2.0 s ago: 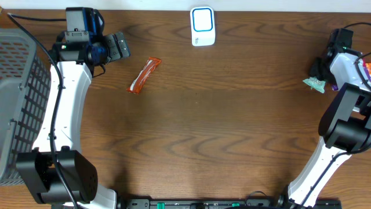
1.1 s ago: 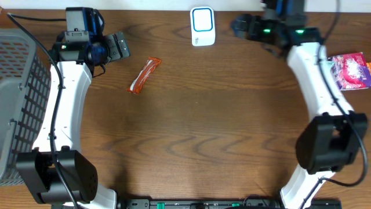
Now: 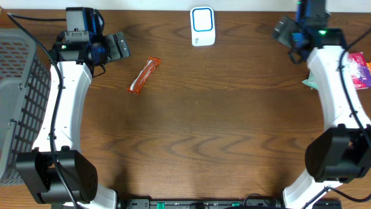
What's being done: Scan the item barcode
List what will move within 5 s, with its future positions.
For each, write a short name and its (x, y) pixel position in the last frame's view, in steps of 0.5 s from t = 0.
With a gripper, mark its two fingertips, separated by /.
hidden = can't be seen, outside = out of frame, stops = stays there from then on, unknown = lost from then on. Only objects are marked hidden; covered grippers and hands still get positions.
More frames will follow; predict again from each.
orange snack bar: (144, 75) (144, 75) (144, 75) (144, 75) (147, 76) (155, 78) (159, 80) (158, 82) (159, 82) (165, 83) (158, 83)
robot's left gripper: (96, 53)/(124, 46) (96, 53)/(124, 46) (104, 55)/(131, 48) (113, 73)/(136, 69) (131, 79)/(146, 77) (159, 84)/(159, 84) (152, 77)/(158, 77) (152, 70)/(156, 71) (158, 83)/(159, 83) (165, 87)/(166, 87) (153, 79)/(174, 80)
robot's right gripper: (286, 33)/(311, 50) (303, 38)/(327, 57) stops

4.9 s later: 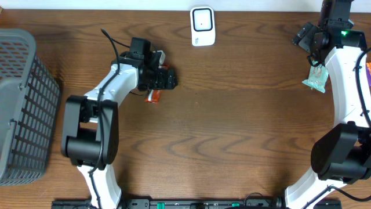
robot's left gripper: (155, 83)/(176, 83) (134, 65)/(159, 65) (113, 69)/(137, 64) (130, 96)/(154, 90) (137, 100)/(160, 92) (152, 99)/(164, 94) (158, 94)/(158, 94) (148, 74)/(149, 74) (135, 63)/(161, 65) (147, 74)/(170, 75) (160, 76)/(161, 76)

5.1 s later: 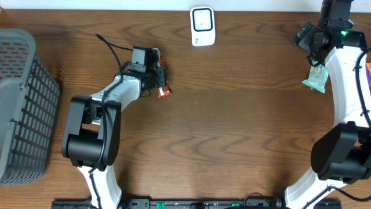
orange snack bar: (162, 77) (163, 77) (164, 78) (165, 78) (166, 78) (171, 78) (164, 76) (134, 69) (108, 69) (125, 78) (128, 79)
robot's left gripper: (160, 76)/(161, 76) (157, 56)/(158, 56) (144, 60)/(169, 59) (143, 65)/(165, 58) (149, 67)/(170, 60) (167, 74)/(172, 72) (167, 76)/(168, 76) (135, 63)/(136, 63) (102, 69)/(103, 69) (137, 74)/(143, 76) (133, 72)/(148, 75)

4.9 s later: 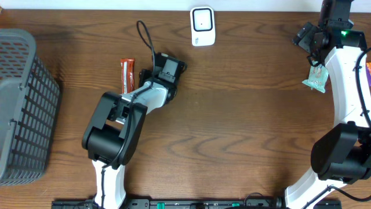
orange snack bar: (128, 79) (129, 80) (139, 81) (142, 82) (144, 82) (146, 82) (149, 79) (171, 75) (187, 82) (190, 81) (190, 78)
robot's left gripper: (138, 74)/(151, 77) (109, 77)/(128, 79) (121, 80)/(140, 82) (132, 72)/(150, 74) (138, 82)/(156, 87) (139, 85)/(153, 90) (147, 85)/(148, 85) (173, 75)/(174, 75) (191, 89)/(192, 89) (194, 86)/(195, 86) (200, 81)/(200, 81)
robot's right gripper: (303, 38)/(327, 57) (303, 38)/(327, 57) (303, 38)/(327, 57) (303, 38)/(327, 57) (303, 38)/(327, 57) (303, 38)/(327, 57) (303, 38)/(327, 57) (303, 38)/(327, 57) (301, 34)/(324, 53) (257, 31)/(276, 49) (204, 48)/(213, 60)

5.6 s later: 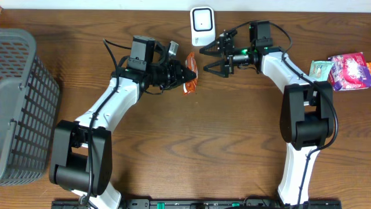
orange snack bar: (191, 74) (193, 76) (194, 76) (198, 73) (207, 69) (209, 51) (208, 24) (208, 23) (215, 22) (265, 26) (310, 40)
robot's left gripper: (194, 75)/(195, 75) (197, 75)/(198, 74) (198, 74)/(198, 74) (195, 76)/(201, 72) (170, 71)/(189, 65) (131, 75)/(154, 65) stops
robot's right gripper: (200, 52)/(203, 68) (190, 57)/(194, 73) (189, 62)/(192, 69) (190, 64)/(191, 64) (201, 58)/(201, 58) (228, 22)/(228, 22) outside (199, 2)/(200, 2) outside (271, 9)/(271, 9) (329, 42)/(333, 41)

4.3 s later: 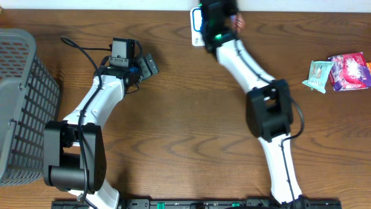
orange snack bar: (235, 22) (311, 31) (308, 54) (299, 52) stops
robot's right gripper: outside (315, 31)/(316, 31) (319, 46)/(344, 44) (313, 30)/(344, 31) (311, 16)/(348, 22) (288, 48)/(325, 51) (254, 86)/(290, 81) (243, 122)/(275, 122) (237, 107)/(267, 105) (236, 94)/(265, 86) (253, 109)/(283, 102)

